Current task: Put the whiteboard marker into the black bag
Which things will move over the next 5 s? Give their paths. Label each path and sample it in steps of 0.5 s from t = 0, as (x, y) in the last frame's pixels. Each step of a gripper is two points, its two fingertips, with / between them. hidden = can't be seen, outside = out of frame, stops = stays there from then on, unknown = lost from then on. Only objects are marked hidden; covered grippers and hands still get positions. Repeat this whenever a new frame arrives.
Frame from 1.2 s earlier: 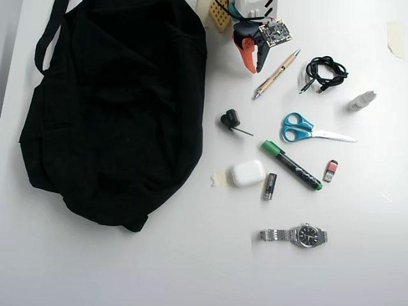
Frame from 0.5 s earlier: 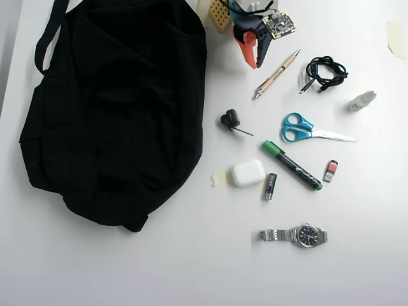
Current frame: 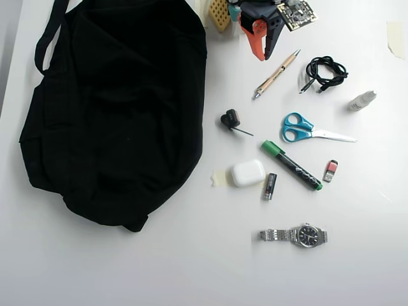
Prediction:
green-capped whiteboard marker: (291, 165) (291, 165) (291, 165) (291, 165) (291, 165) (289, 164) (278, 161) (219, 154) (140, 129) (115, 119) (115, 120)
gripper: (266, 61)/(266, 61) (280, 100)/(277, 102) (290, 133)/(283, 140) (297, 152)/(286, 163) (298, 154)/(287, 164) (294, 157)/(291, 160) (279, 155)/(276, 158) (224, 148)/(219, 148) (130, 113)/(125, 110) (174, 49)/(155, 40) (227, 73)/(227, 73)

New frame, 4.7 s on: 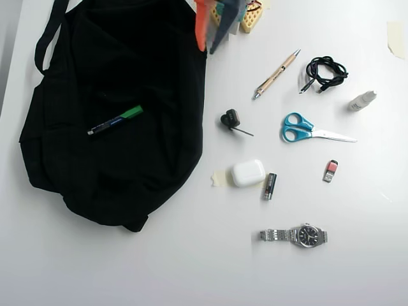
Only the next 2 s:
gripper: (211, 57)/(208, 56) (236, 77)/(236, 77) (247, 75)/(247, 75) stops

